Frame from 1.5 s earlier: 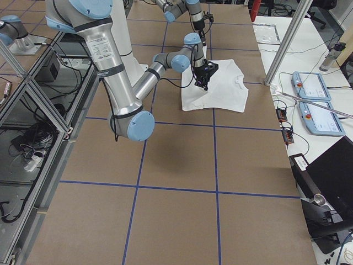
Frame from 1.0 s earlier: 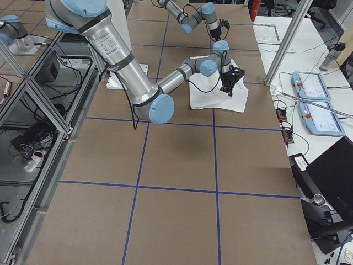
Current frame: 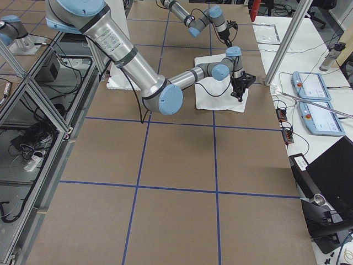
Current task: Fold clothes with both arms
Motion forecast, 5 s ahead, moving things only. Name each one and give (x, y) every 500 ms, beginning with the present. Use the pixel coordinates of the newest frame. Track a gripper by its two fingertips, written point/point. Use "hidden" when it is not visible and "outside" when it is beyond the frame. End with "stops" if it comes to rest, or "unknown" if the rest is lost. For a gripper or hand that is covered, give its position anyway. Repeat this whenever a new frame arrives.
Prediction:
white t-shirt: (221, 84) (221, 84) (221, 84) (221, 84) (221, 84) (220, 85) (218, 86) (217, 87) (208, 90) (197, 94) (187, 98)
robot's left gripper: (231, 52)/(231, 52) (232, 52)/(232, 52) (231, 50)/(233, 52) (232, 49)/(234, 51) (232, 49)/(234, 51) (232, 49)/(234, 51) (232, 49)/(234, 51) (231, 49)/(233, 51) (220, 48)/(221, 49) (194, 60)/(197, 60) (184, 63)/(188, 65)
robot's right gripper: (240, 101)/(240, 102) (241, 103)/(241, 103) (242, 99)/(236, 105) (218, 102)/(211, 109) (204, 103)/(197, 110) (203, 105)/(196, 110) (201, 106)/(199, 107) (193, 101)/(193, 102) (163, 98)/(163, 98) (143, 96)/(142, 97) (156, 91)/(149, 97)

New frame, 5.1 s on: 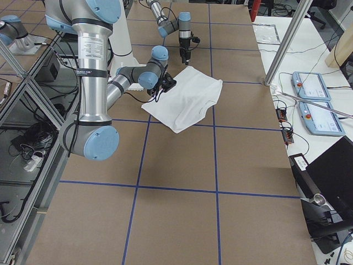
white t-shirt: (185, 99) (185, 99) (185, 99) (185, 99) (191, 94) (200, 88) (208, 82) (211, 81) (214, 79) stops
robot's left gripper: (184, 64)/(187, 65) (183, 66)/(186, 67) (186, 67)/(188, 68) (188, 68)/(190, 69) (195, 66)/(195, 66) (210, 60)/(210, 61) (234, 57)/(234, 57) (245, 57)/(245, 57) (244, 54)/(246, 57) (233, 49)/(235, 51) (226, 44)/(227, 46)
robot's right gripper: (162, 89)/(153, 96) (175, 87)/(165, 95) (176, 88)/(166, 96) (176, 88)/(166, 96) (176, 88)/(166, 96) (177, 87)/(166, 95) (183, 84)/(173, 93) (188, 83)/(178, 92) (188, 79)/(179, 89) (184, 77)/(179, 87) (184, 76)/(185, 85)

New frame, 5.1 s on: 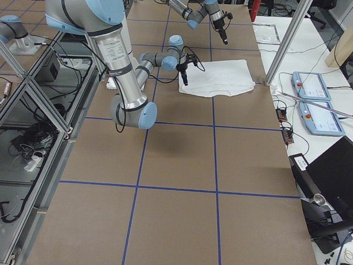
grey water bottle: hidden hidden hidden hidden hidden (337, 58) (331, 56) (328, 55) stops
robot's left gripper: (225, 44)/(226, 45) (224, 43)/(225, 44) (224, 43)/(225, 44) (223, 42)/(224, 43) (222, 40)/(223, 41) (221, 39)/(223, 40) stops
robot's right gripper: (184, 76)/(186, 85) (185, 82)/(189, 90) (186, 86)/(190, 93) (189, 93)/(194, 100) (189, 95)/(196, 102) (194, 85)/(199, 92) (196, 84)/(202, 90) (197, 84)/(202, 91) (200, 87)/(205, 94) (207, 99)/(214, 105) (212, 88)/(218, 95)

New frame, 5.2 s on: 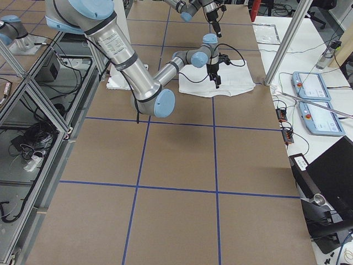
robot's right gripper: (212, 81)/(218, 89) (213, 77)/(218, 84) (214, 81)/(219, 87) (220, 88)/(225, 95) (227, 89)/(231, 97) (211, 79)/(208, 89) (198, 78)/(189, 87) (193, 84)/(184, 92) (191, 86)/(182, 93) (190, 87)/(181, 94) (188, 87)/(180, 94)

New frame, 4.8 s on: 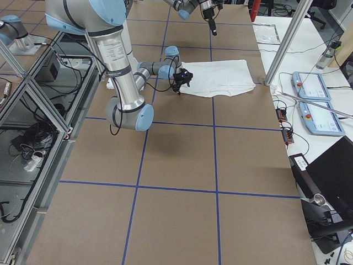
white t-shirt: (217, 78) (217, 78) (217, 78) (217, 78) (217, 79) (216, 79) (213, 80) (207, 82) (201, 84) stops
robot's left gripper: (214, 36)/(215, 36) (214, 36)/(215, 36) (214, 35)/(215, 36) (213, 35)/(215, 36) (213, 35)/(214, 36) (213, 35)/(214, 36) (207, 38)/(210, 38) (187, 50)/(191, 50) (168, 59)/(173, 61) (163, 63)/(167, 65) (162, 65)/(166, 68)
robot's right gripper: (189, 87)/(180, 94) (187, 88)/(180, 94) (187, 88)/(181, 93) (187, 87)/(182, 91) (186, 89)/(185, 89) (184, 87)/(184, 88) (177, 84)/(176, 85) (167, 84)/(167, 84) stops

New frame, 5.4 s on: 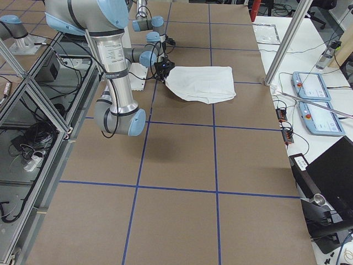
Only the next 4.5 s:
white t-shirt: (201, 84) (197, 84) (194, 84) (197, 84) (200, 85) (204, 85) (207, 86) stops
robot's left gripper: (162, 67)/(165, 68) (163, 66)/(163, 66) (159, 59)/(159, 59) (170, 50)/(170, 50) (192, 50)/(193, 50) (208, 57)/(209, 57) (215, 61)/(215, 61) (221, 59)/(223, 60) (219, 51)/(220, 52) (217, 32)/(215, 34)
robot's right gripper: (165, 83)/(165, 84) (164, 83)/(164, 83) (159, 80)/(158, 80) (173, 72)/(172, 73) (198, 76)/(197, 76) (212, 82)/(212, 83) (221, 86)/(221, 86) (233, 88)/(229, 94) (242, 102)/(239, 114) (241, 137)/(240, 153)

